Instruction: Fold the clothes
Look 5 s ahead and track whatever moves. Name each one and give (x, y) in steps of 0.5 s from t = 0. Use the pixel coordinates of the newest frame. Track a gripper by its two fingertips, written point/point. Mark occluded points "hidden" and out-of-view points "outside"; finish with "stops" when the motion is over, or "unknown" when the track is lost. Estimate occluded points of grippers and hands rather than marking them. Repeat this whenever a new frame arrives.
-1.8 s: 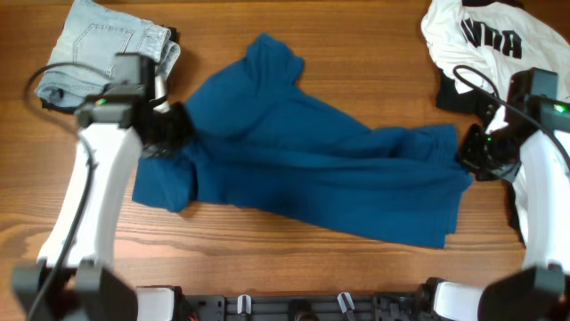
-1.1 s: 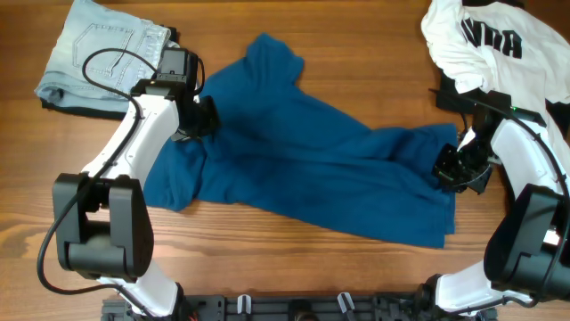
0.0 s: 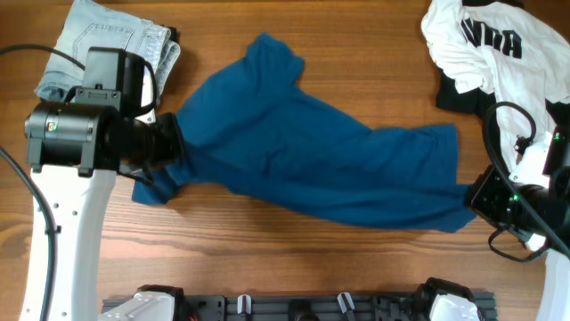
blue shirt: (299, 153) (298, 161) (298, 161) (298, 161) (298, 161) (298, 161) (298, 161) (298, 159) (293, 151) (288, 145) (288, 145)
robot's left gripper: (172, 147)/(172, 147) (181, 145)/(182, 145) (178, 128)/(179, 128) (194, 122)/(194, 122) (164, 126)/(205, 117) (220, 28)/(262, 36) (239, 48)/(268, 57) (257, 52)/(257, 52) (209, 55)/(209, 55) (201, 43)/(229, 41) (192, 30)/(227, 28)
robot's right gripper: (467, 191)/(468, 192) (442, 212)/(442, 212) (441, 203)/(441, 203) (443, 196)/(443, 197) (429, 186)/(456, 209) (449, 126)/(485, 146) (449, 127)/(485, 146) (451, 128)/(479, 144) (420, 128)/(443, 139) (418, 113)/(438, 122) (419, 112)/(440, 121)

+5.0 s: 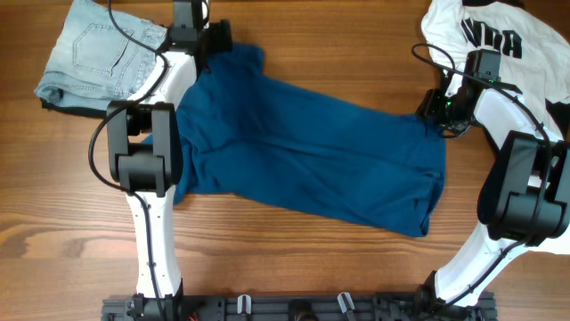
blue shirt: (288, 145) (287, 145) (283, 143) (281, 139) (282, 137) (284, 135) (284, 146) (283, 159) (279, 161) (277, 162) (275, 162)
robot's left gripper: (192, 30)/(227, 28) (212, 38)/(213, 38) (202, 3)/(202, 3) (203, 10)/(203, 10) (203, 13)/(203, 13) (201, 20)/(201, 20) (190, 91)/(190, 91) (176, 139)/(176, 139) (164, 164)/(164, 163) (138, 166)/(177, 153) (138, 123)/(177, 104)
robot's right gripper: (419, 112)/(440, 121) (418, 112)/(440, 121) (427, 106)/(452, 114) (419, 101)/(438, 105) (429, 113)/(439, 116) (453, 87)/(453, 87) (451, 124)/(451, 124) (443, 155)/(444, 155) (447, 173)/(448, 173) (429, 159)/(455, 179) (418, 164)/(448, 179)

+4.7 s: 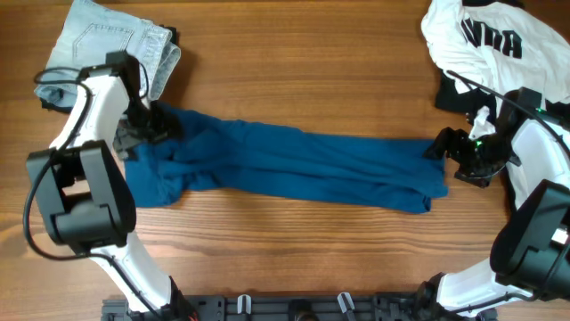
blue shirt: (276, 162) (273, 162) (273, 162) (308, 160) (276, 160) (276, 160) (276, 160) (278, 160) (281, 160) stops
robot's left gripper: (142, 155)/(180, 138) (139, 120)/(177, 101) (132, 121)/(171, 103) (129, 126)/(170, 108) (129, 127)/(170, 109) (130, 132)/(171, 114) (165, 163)/(202, 154) (163, 173)/(199, 169) (193, 160)/(224, 157) (182, 159)/(209, 154) (208, 157)/(235, 159)
robot's right gripper: (425, 156)/(454, 174) (412, 174)/(442, 188) (429, 174)/(430, 174) (448, 136)/(449, 137) (349, 141)/(350, 141) (304, 145)/(335, 144) (345, 111)/(383, 114) (347, 113)/(387, 115) stops

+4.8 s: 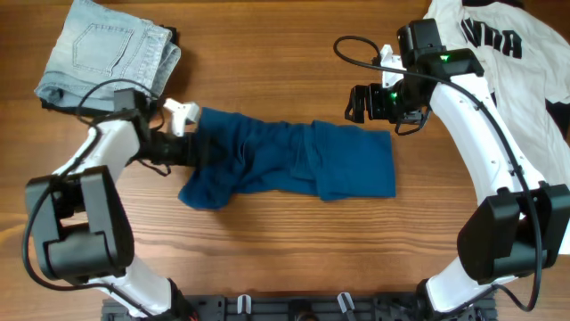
blue shirt: (284, 160) (285, 160) (284, 157) (281, 152) (279, 148) (293, 149) (293, 147) (293, 147) (297, 146) (314, 142) (310, 145)
robot's left gripper: (203, 153)/(228, 154) (210, 151)/(212, 151) (202, 140)/(202, 140) (191, 110)/(191, 110) (277, 109)/(277, 109) (297, 120)/(323, 123) (225, 69)/(266, 62) (171, 81)/(212, 67) (164, 86)/(206, 72) stops
robot's right gripper: (348, 115)/(387, 117) (358, 115)/(377, 116) (357, 130)/(358, 130) (340, 156)/(340, 156) (337, 158)/(337, 158) (401, 87)/(401, 87) (355, 104)/(367, 108) (317, 127)/(333, 126) (319, 130)/(320, 130) (365, 113)/(391, 116) (328, 162)/(352, 158)

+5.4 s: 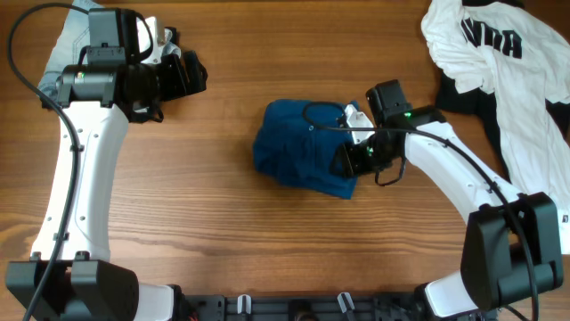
blue shirt: (310, 145) (310, 145) (309, 146) (309, 152) (318, 170) (322, 173) (309, 157) (286, 129) (262, 115) (251, 108) (242, 102)
robot's left gripper: (162, 86)/(205, 73) (162, 85)/(205, 72) (161, 84)/(204, 72) (161, 84)/(204, 72) (161, 85)/(204, 72) (230, 112)/(269, 117) (297, 178)/(323, 200) (256, 139)/(289, 154) (211, 94)/(249, 107) (268, 108)/(300, 133) (260, 120)/(277, 135)
robot's right gripper: (332, 171)/(345, 169) (348, 192)/(348, 192) (329, 178)/(351, 177) (331, 190)/(332, 190) (336, 222)/(349, 224) (400, 90)/(437, 108) (426, 85)/(461, 105) stops

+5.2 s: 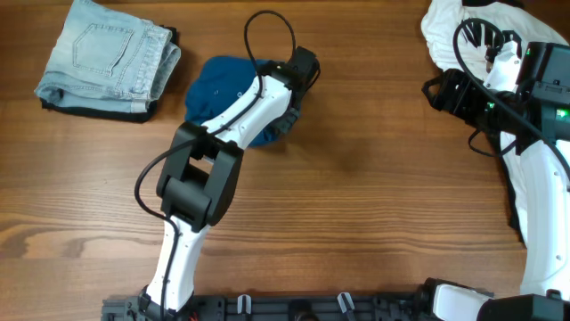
blue shirt: (239, 100) (233, 46) (85, 2) (61, 27) (78, 41) (103, 51) (107, 53) stops
robot's left gripper: (267, 116)/(268, 117) (234, 38)/(237, 40) outside (7, 15)/(13, 15) (70, 33)/(75, 33) (132, 28)/(175, 32) (75, 14)/(118, 4) (107, 53)/(143, 42) outside outside outside
robot's right gripper: (425, 87)/(461, 106) (425, 86)/(462, 103) (425, 85)/(462, 103) (425, 85)/(462, 103) (425, 85)/(462, 104) (425, 85)/(462, 104) (426, 85)/(463, 103) (426, 87)/(462, 105) (448, 82)/(500, 86) (462, 140)/(529, 135) (414, 121)/(473, 97)

